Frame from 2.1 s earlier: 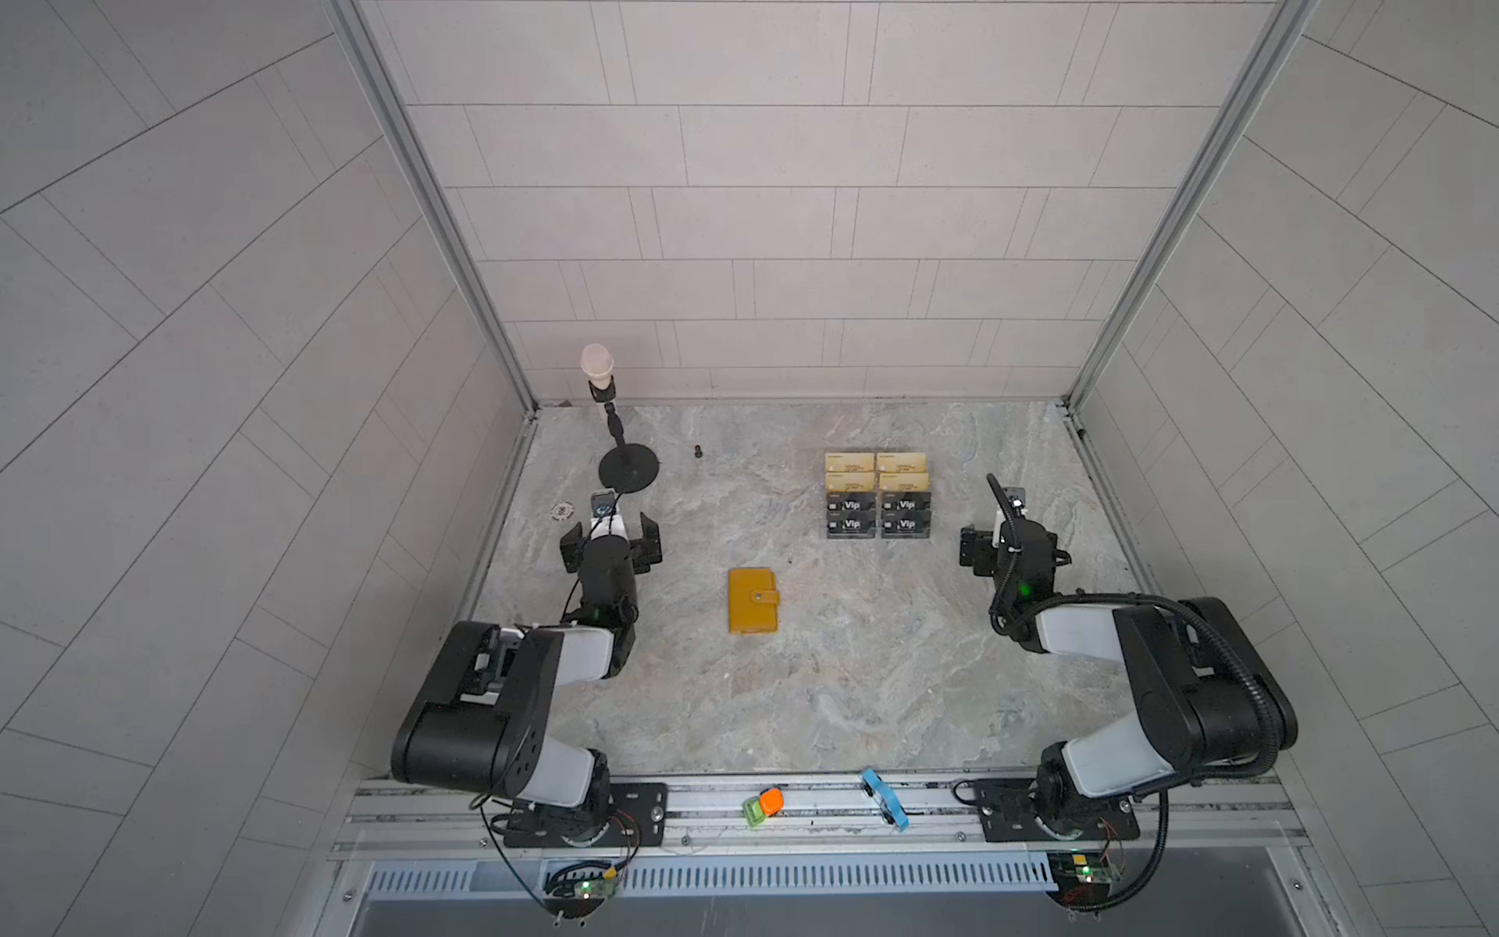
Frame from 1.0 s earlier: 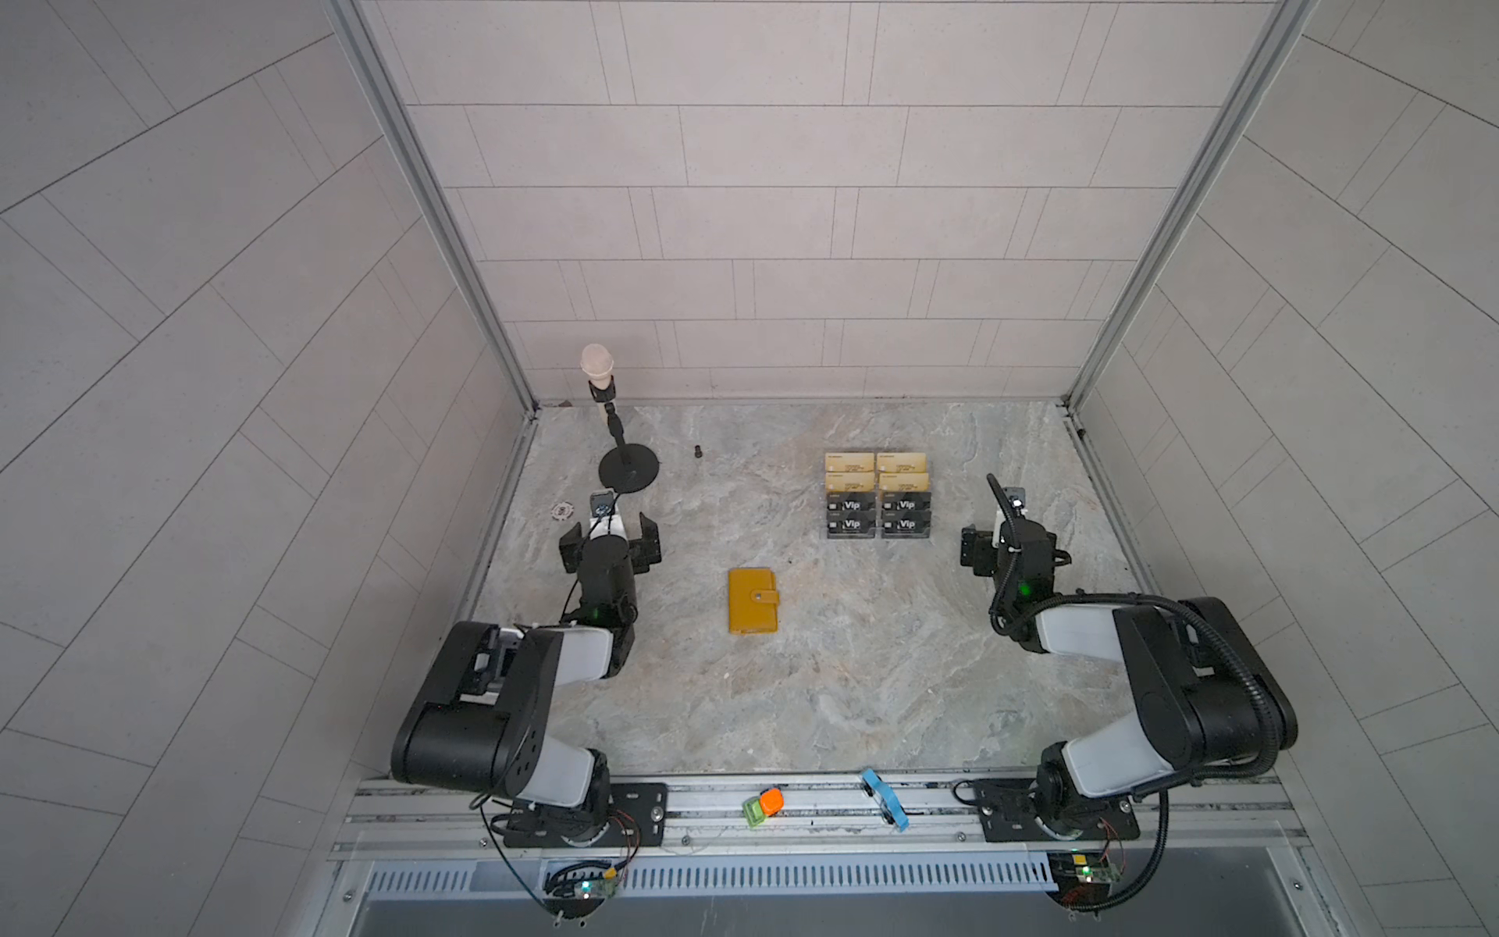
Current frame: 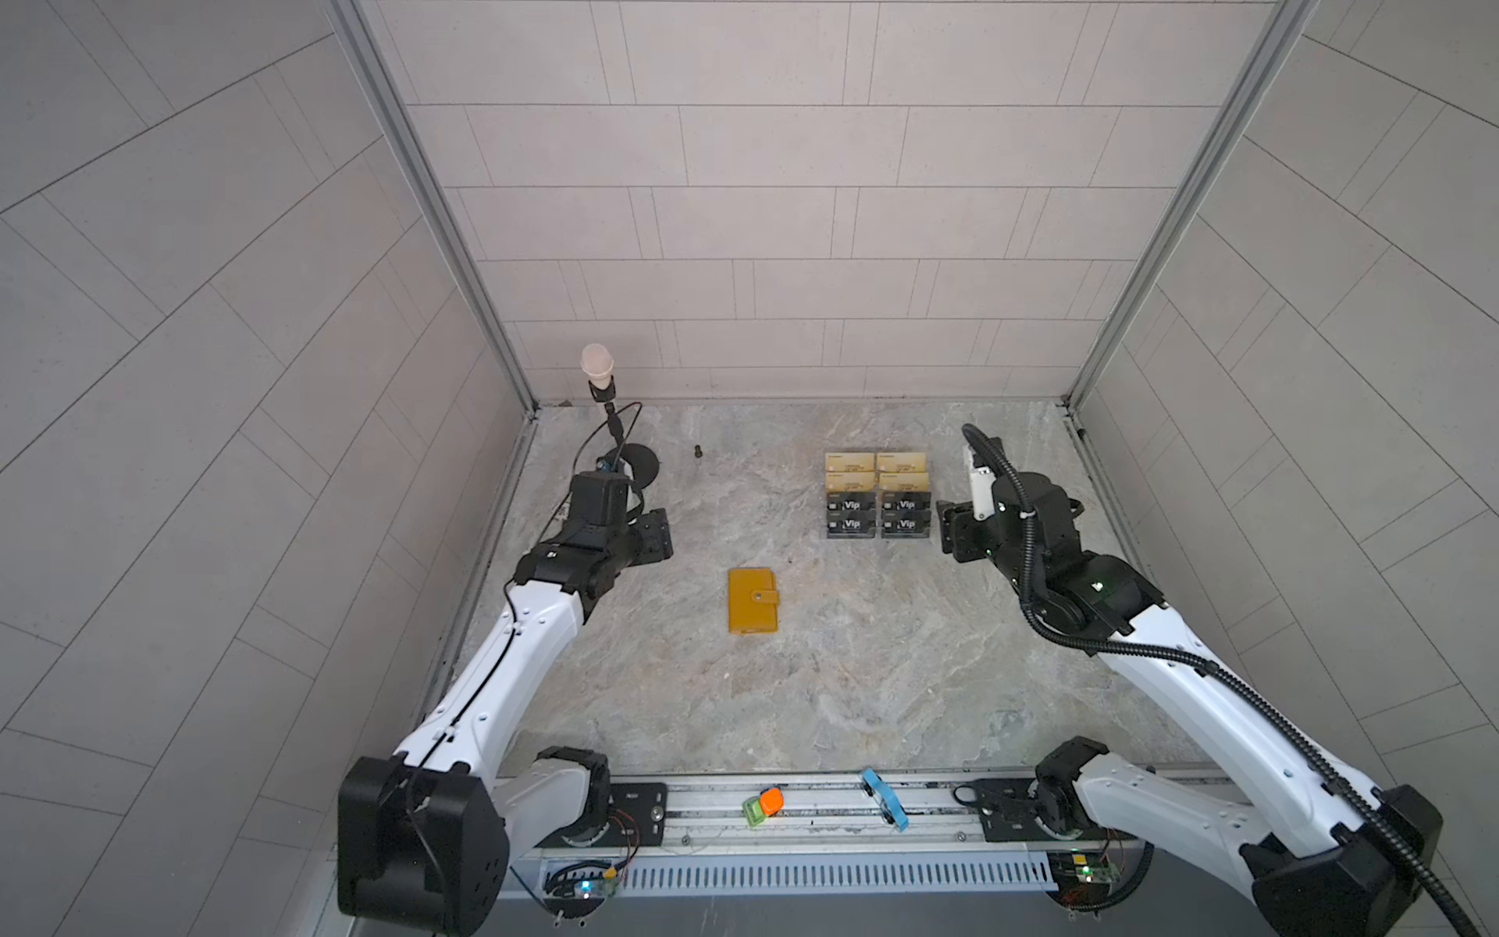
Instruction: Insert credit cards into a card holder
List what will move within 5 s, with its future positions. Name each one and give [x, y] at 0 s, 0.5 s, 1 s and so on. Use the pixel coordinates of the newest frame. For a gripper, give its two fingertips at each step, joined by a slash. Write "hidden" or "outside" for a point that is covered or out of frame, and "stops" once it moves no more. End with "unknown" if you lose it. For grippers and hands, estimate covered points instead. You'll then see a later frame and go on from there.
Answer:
left gripper: [647, 525]/[663, 520] [682, 555]/[693, 548] [717, 585]/[723, 577] [734, 595]/[738, 587] [738, 592]/[742, 584] [743, 589]/[746, 582] [742, 588]/[745, 581] [752, 581]/[754, 574] stops
right gripper: [944, 508]/[998, 513] [870, 546]/[900, 540] [796, 584]/[803, 568] [766, 600]/[764, 579] stops

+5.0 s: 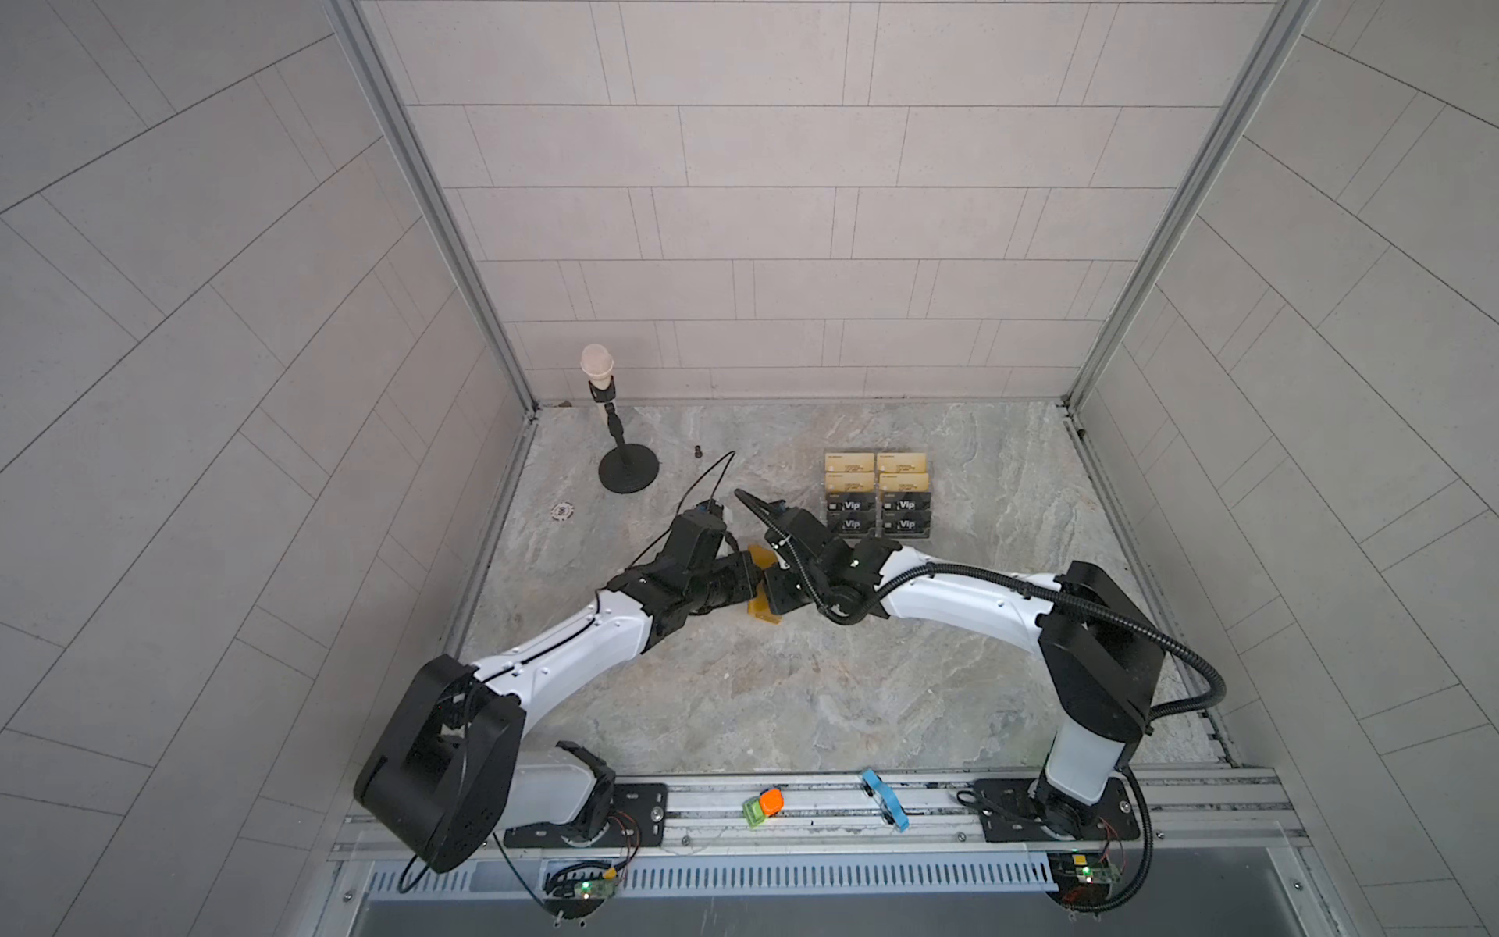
yellow card holder: [764, 583] [771, 588] [791, 598] [803, 610] [806, 613] [806, 616] stops
left gripper: [761, 581]/[764, 574] [766, 583]/[768, 576] [784, 594]/[787, 587] [796, 605]/[798, 598] [798, 608]/[800, 601] [797, 611]/[799, 604] [798, 614]/[802, 606] [804, 618]/[809, 609] [812, 629]/[817, 621] [804, 626]/[811, 619] [808, 617]/[815, 610]
right gripper: [771, 595]/[768, 579] [806, 597]/[803, 574] [830, 599]/[829, 584] [826, 604]/[826, 595] [823, 609]/[823, 599] [828, 613]/[828, 601] [836, 622]/[836, 611] stops

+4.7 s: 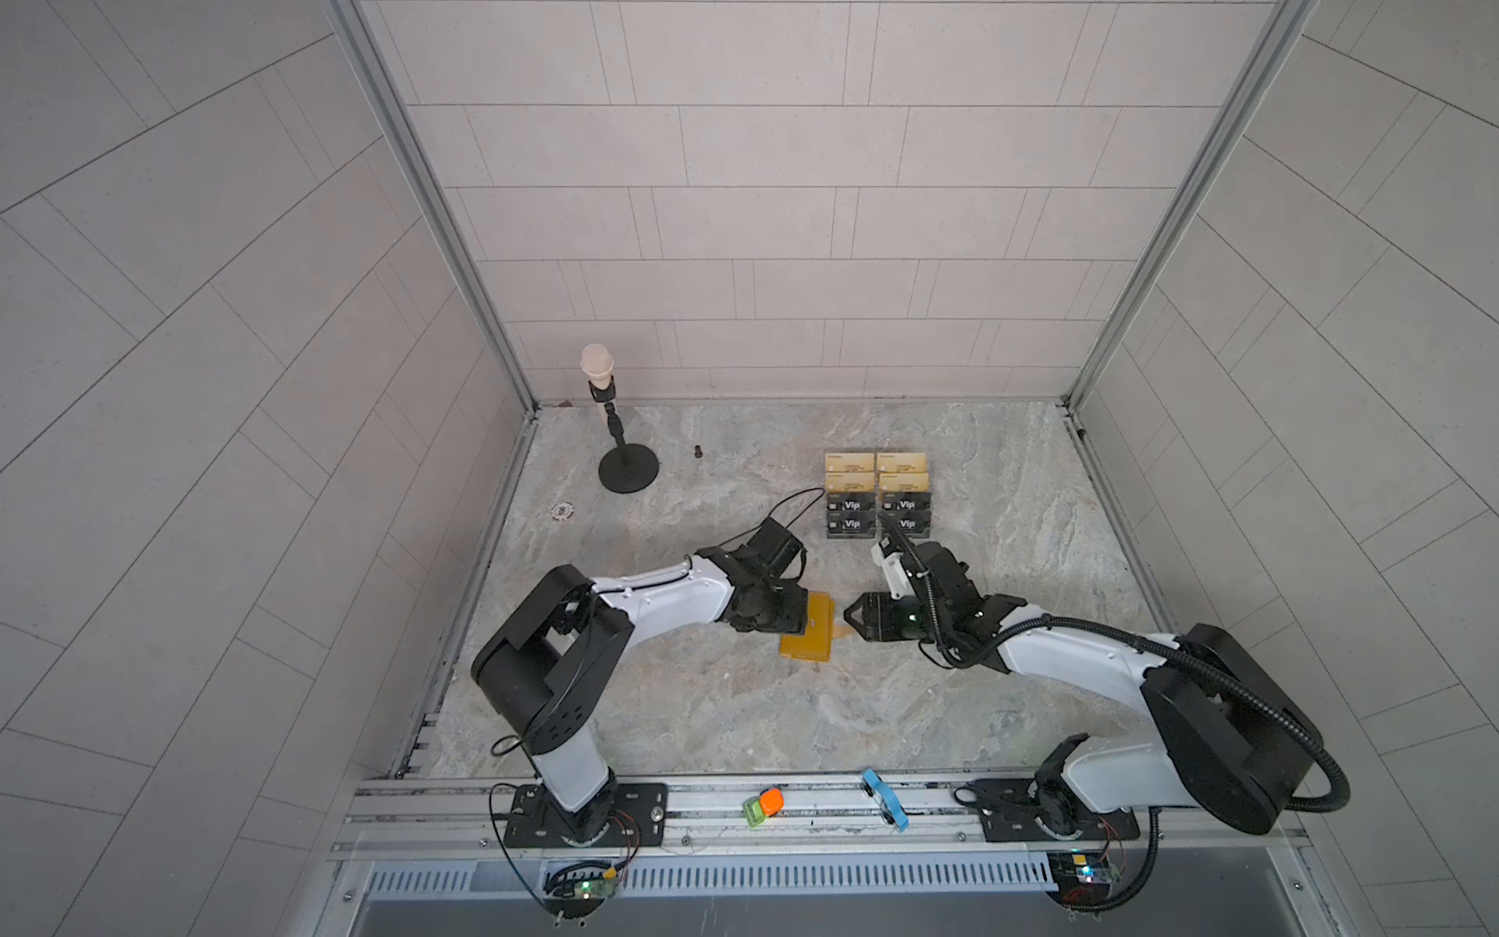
yellow card holder: [806, 625] [813, 625] [823, 609] [833, 592] [842, 577] [846, 570] stops
left gripper: [801, 623]/[808, 616] [813, 614]/[820, 607] [819, 598]/[825, 592] [824, 582]/[830, 577] [830, 568]/[835, 563] [835, 561]/[839, 556] [839, 555]/[843, 550] stops
right gripper: [843, 618]/[843, 611] [841, 623]/[841, 616] [851, 607]/[850, 599] [861, 591]/[859, 583] [870, 578]/[868, 569] [876, 574]/[875, 565] [881, 572]/[881, 563] [880, 574]/[881, 565] stops

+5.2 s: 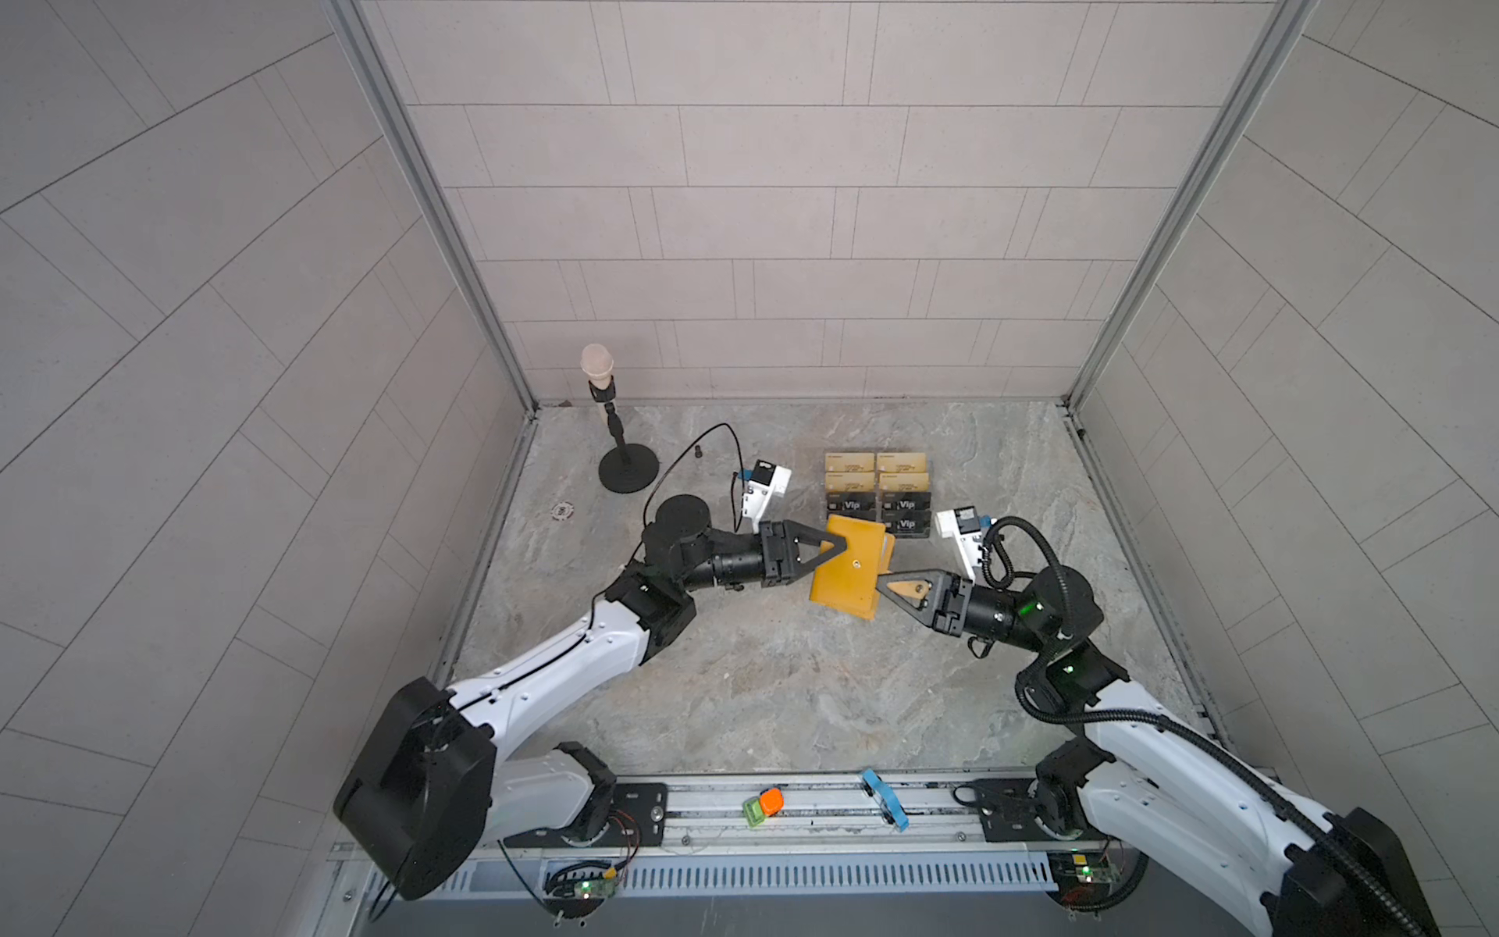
left gripper: [843, 548]/[848, 541] [827, 518]/[834, 501] [881, 558]/[890, 541] [887, 562]/[896, 549] [891, 568]/[899, 558] [888, 568]/[895, 560] [878, 567]/[885, 560] [865, 567]/[872, 560] stops

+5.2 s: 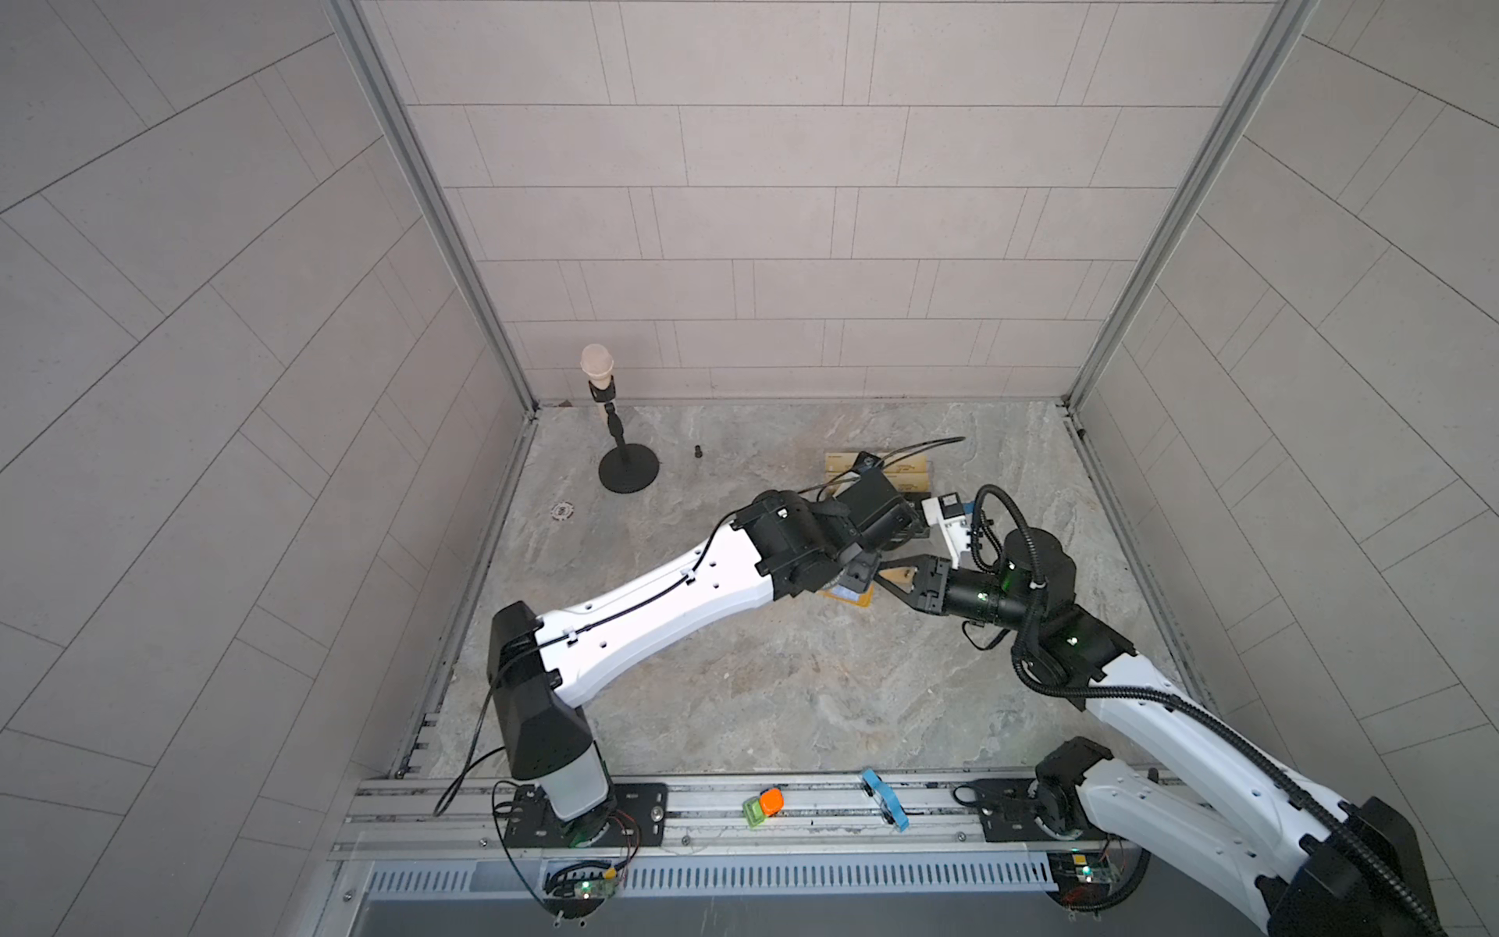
yellow card holder: [850, 562] [849, 564] [848, 565] [846, 565] [839, 565] [814, 580] [783, 599] [768, 609] stops
left gripper: [852, 567]/[860, 560] [841, 568]/[848, 561] [829, 570]/[836, 563] [815, 571]/[822, 564] [796, 566]/[802, 559] [768, 568]/[774, 561] [772, 591]/[779, 586] [782, 608]/[789, 604] stops
right gripper: [869, 572]/[869, 567] [868, 572]/[868, 567] [867, 572]/[867, 567] [867, 572]/[867, 567] [864, 573]/[864, 568] [847, 587]/[847, 582] [818, 601]/[818, 596] [807, 610]/[807, 606] stops

